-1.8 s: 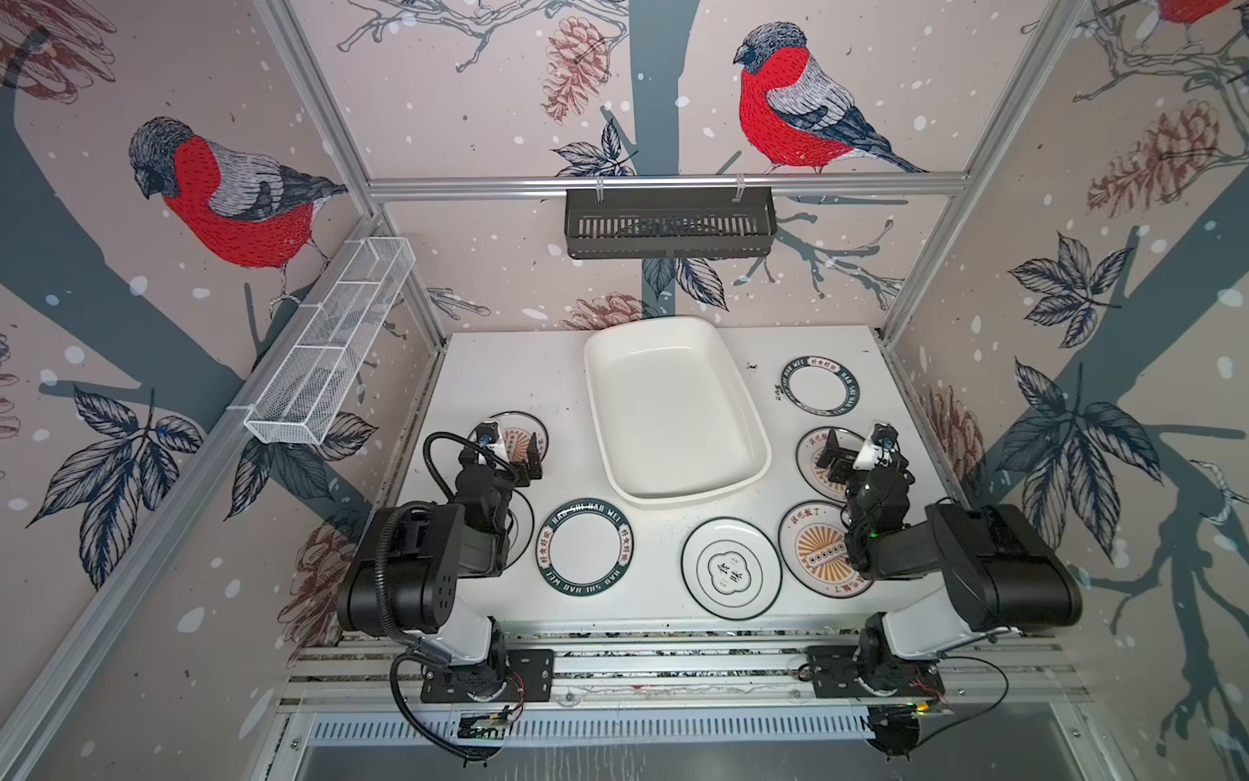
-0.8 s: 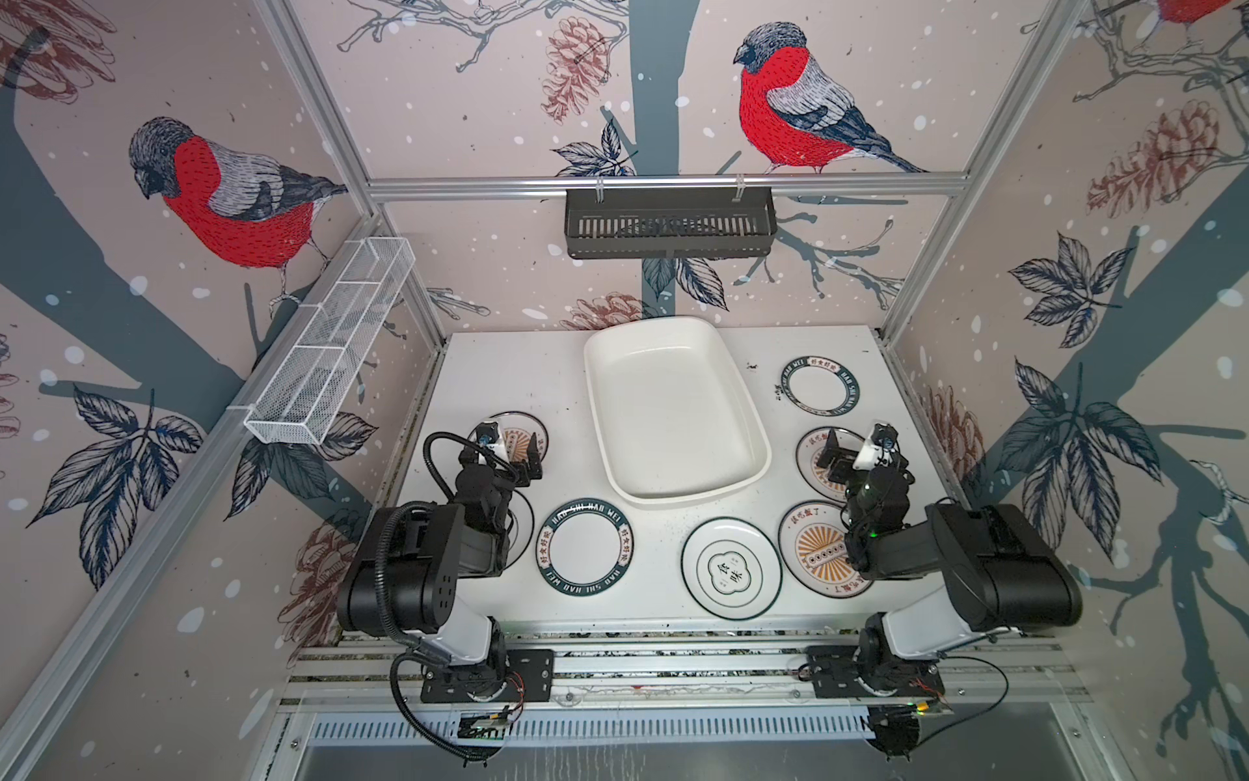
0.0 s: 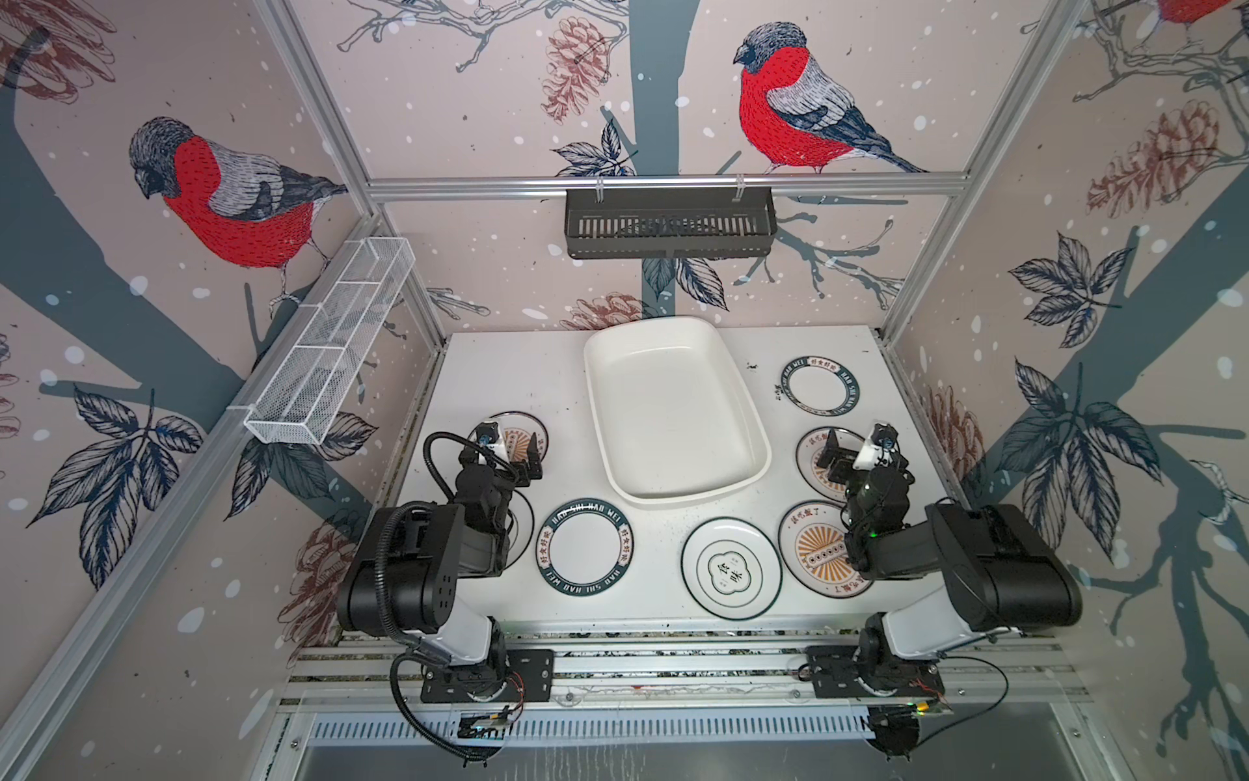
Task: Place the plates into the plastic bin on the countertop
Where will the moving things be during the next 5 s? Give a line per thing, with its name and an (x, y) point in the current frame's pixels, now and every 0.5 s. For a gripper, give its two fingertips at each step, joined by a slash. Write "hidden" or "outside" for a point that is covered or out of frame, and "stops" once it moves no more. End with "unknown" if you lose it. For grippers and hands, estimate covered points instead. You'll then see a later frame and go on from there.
robot's left gripper: (486, 436)/(533, 435) (486, 423)/(534, 424) (494, 400)/(543, 409) (509, 364)/(554, 380) (521, 380)/(563, 398) (526, 394)/(566, 411) (528, 402)/(568, 418) stops
robot's right gripper: (834, 430)/(881, 442) (830, 431)/(878, 442) (854, 391)/(902, 411) (834, 394)/(872, 416) (846, 398)/(872, 419) (851, 398)/(871, 418) (852, 397)/(865, 413) (851, 393)/(860, 406) (852, 391)/(857, 401) stops

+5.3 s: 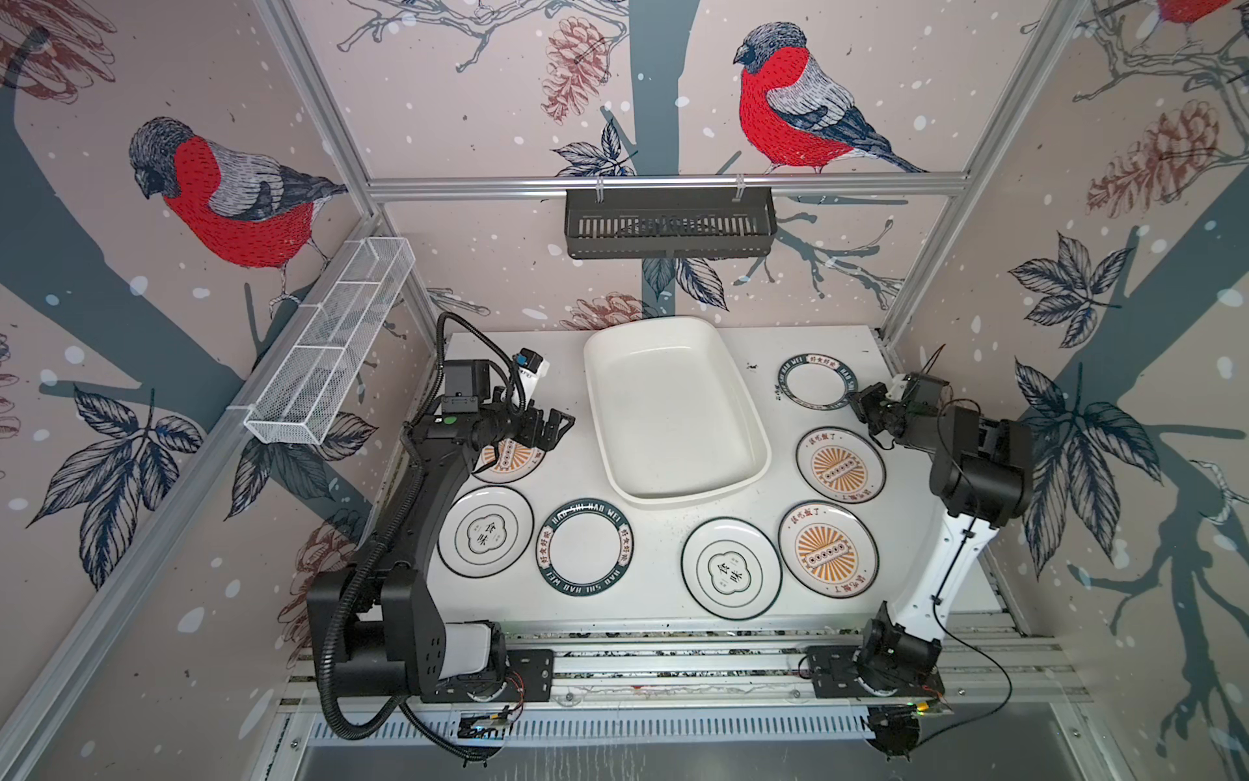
small green-rimmed plate: (818, 381) (773, 372) (729, 363) (685, 359) (644, 379) stops
robot's left gripper: (535, 403)/(573, 420) (530, 395)/(570, 412) (528, 381)/(569, 399) stops
robot's right gripper: (852, 391)/(853, 392) (857, 371)/(858, 372) (812, 350)/(812, 351) (717, 357)/(717, 358) (679, 373)/(680, 374) (674, 372)/(675, 372) (672, 376)/(672, 376) (670, 376)/(673, 379) (670, 376)/(677, 382) (671, 367)/(683, 375) (696, 363)/(710, 370)

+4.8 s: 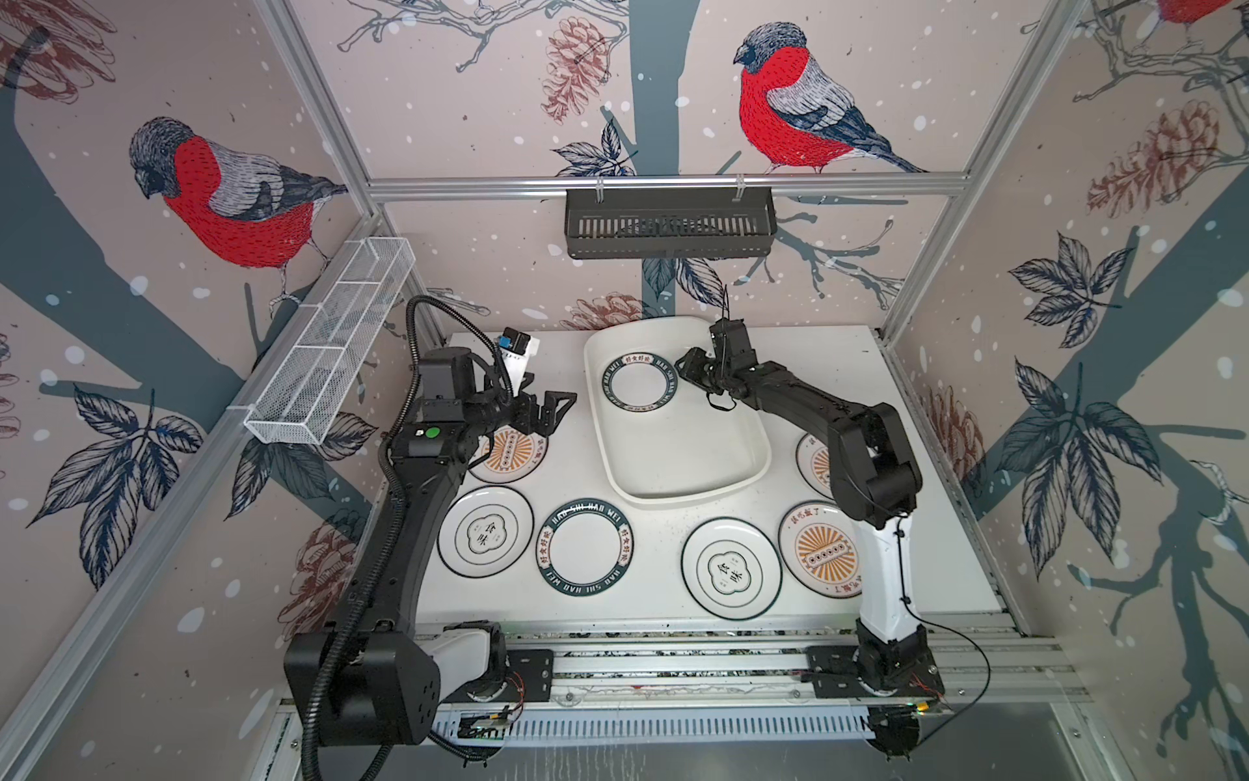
orange sunburst plate: (839, 465) (839, 465) (839, 465) (839, 465) (839, 465) (839, 465) (839, 464) (837, 463) (835, 459) (840, 454) (847, 438)
robot's right gripper: (677, 360)/(689, 368) (770, 393)/(785, 404) (875, 448)/(890, 467) (885, 491)/(896, 513) (874, 497)/(881, 515) (866, 497)/(872, 512) (864, 489)/(867, 502) (866, 484)/(867, 491) (865, 484)/(865, 487) (867, 480)/(867, 481) (878, 463)/(878, 464)

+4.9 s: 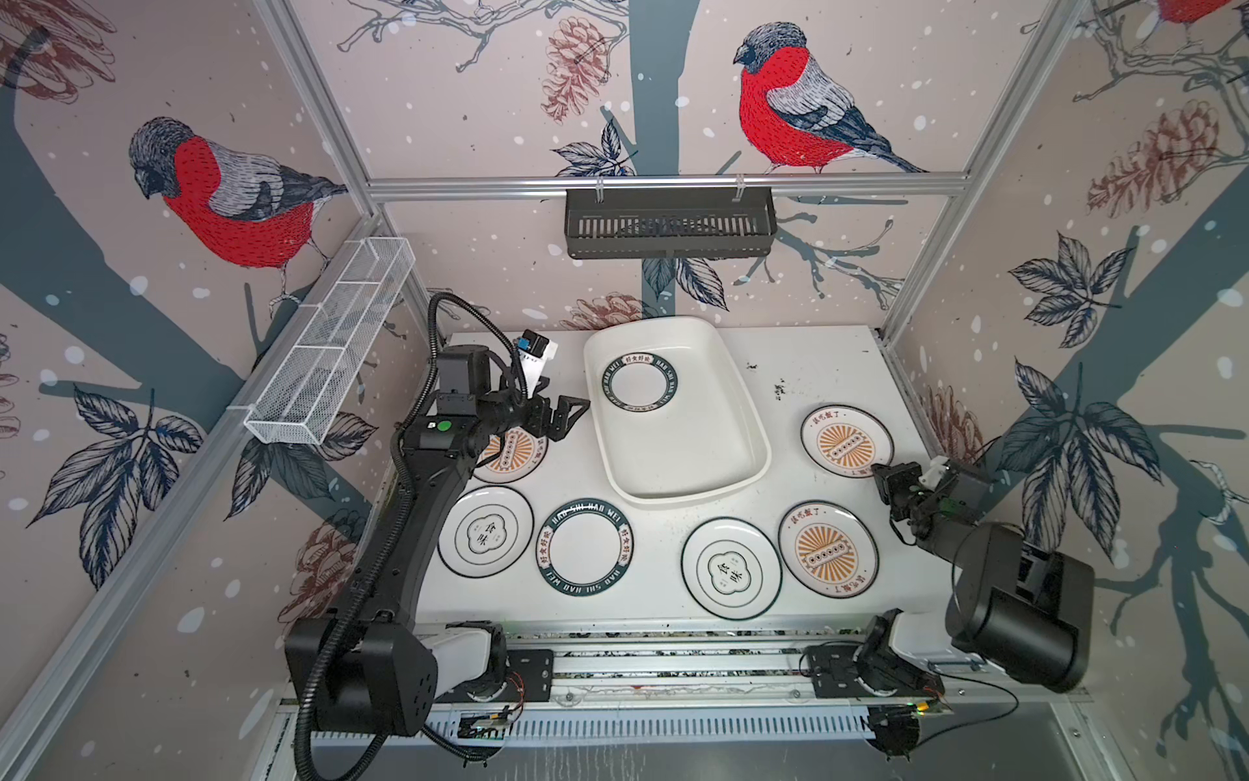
orange sunburst plate: (847, 441) (844, 418) (809, 376) (722, 361) (665, 364) (649, 369) stops
robot's right gripper: (877, 465)/(877, 466) (882, 446)/(882, 447) (847, 395)/(847, 396) (759, 369)/(759, 370) (696, 369)/(696, 370) (680, 371)/(680, 372) stops

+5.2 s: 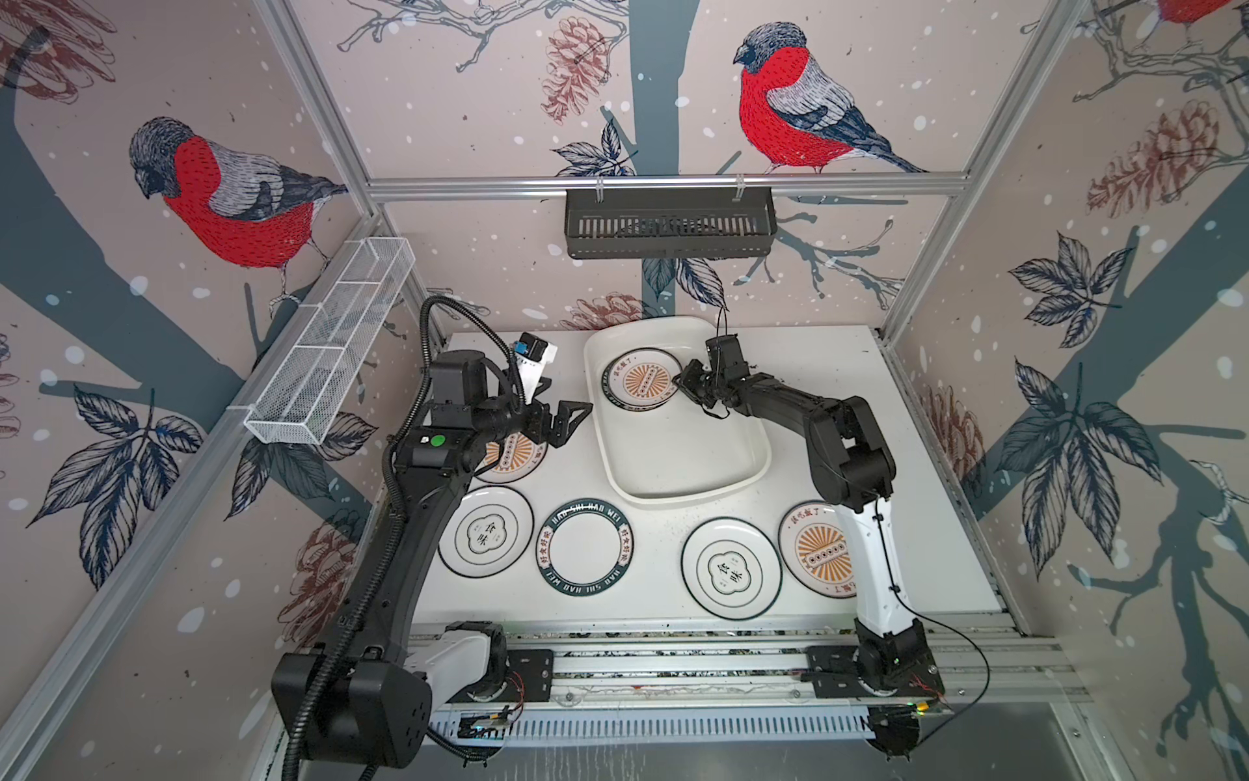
orange sunburst plate: (827, 549) (827, 549) (827, 549) (827, 549) (827, 549) (827, 549) (827, 549) (827, 549) (827, 548) (827, 543) (827, 522)
robot's left gripper: (552, 382)/(590, 406) (552, 382)/(591, 407) (552, 382)/(591, 407) (552, 380)/(591, 406) (560, 377)/(597, 404) (576, 379)/(610, 406) (592, 380)/(623, 408) stops
robot's right gripper: (674, 375)/(679, 380) (671, 379)/(677, 385) (669, 381)/(675, 386) (682, 346)/(692, 353) (771, 381)/(789, 394) (814, 470)/(838, 491) (806, 532)/(832, 558) (794, 574)/(823, 602) (785, 580)/(814, 607) (784, 571)/(812, 597) (786, 553)/(815, 576)

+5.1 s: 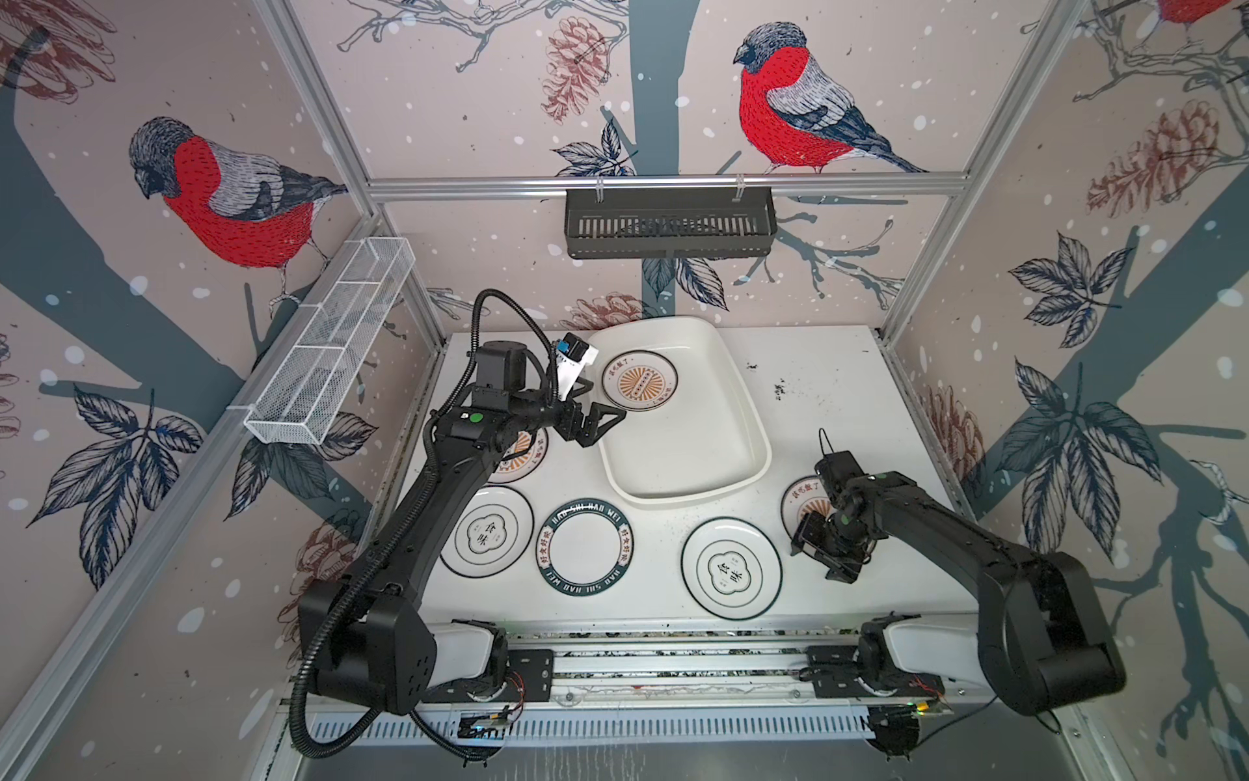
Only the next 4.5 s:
orange sunburst plate: (827, 517) (829, 500) (829, 489) stops
robot's right gripper: (789, 548)/(817, 570) (792, 530)/(820, 550) (793, 515)/(821, 534) (802, 511)/(827, 532) (856, 503)/(871, 531) (868, 503)/(877, 530) (859, 510)/(865, 532) (858, 511)/(861, 524) stops

